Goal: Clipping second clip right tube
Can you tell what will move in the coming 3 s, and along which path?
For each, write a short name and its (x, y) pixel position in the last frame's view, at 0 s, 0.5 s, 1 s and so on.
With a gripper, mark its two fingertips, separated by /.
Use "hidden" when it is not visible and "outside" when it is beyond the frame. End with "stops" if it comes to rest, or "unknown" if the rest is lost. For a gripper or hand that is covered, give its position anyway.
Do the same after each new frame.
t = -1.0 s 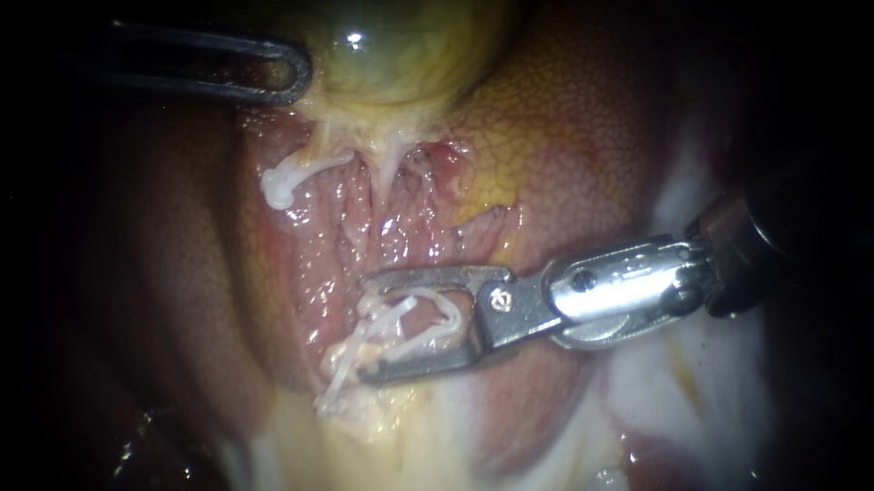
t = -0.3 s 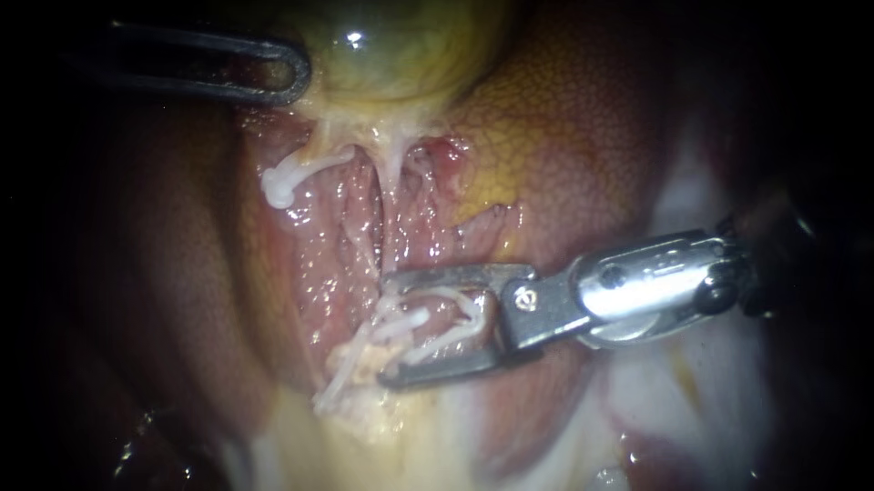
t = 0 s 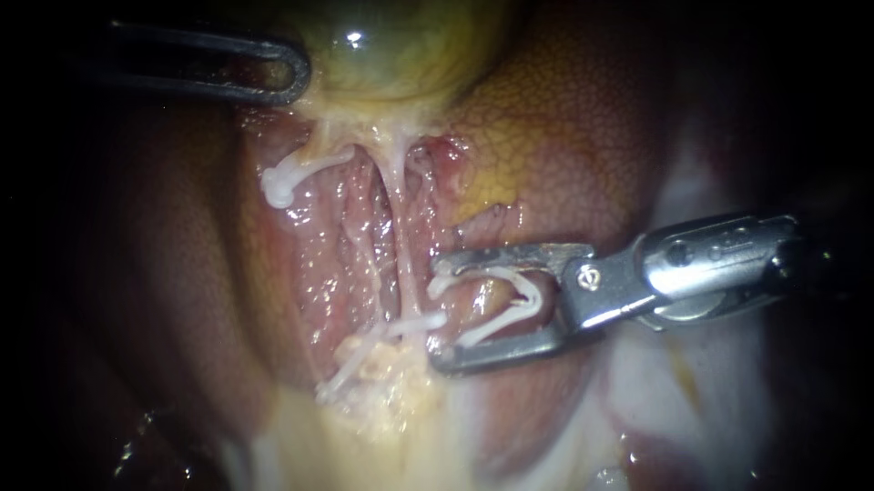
white surgical clip: (492, 303) (494, 288) (481, 270) (462, 255) (429, 270) (403, 300) (393, 316)
right gripper: (434, 263)/(433, 361) (442, 250)/(441, 346) (432, 241)/(429, 323) (412, 235)/(412, 300) (376, 252)/(382, 318) (345, 283)/(360, 352) (333, 300)/(350, 370)

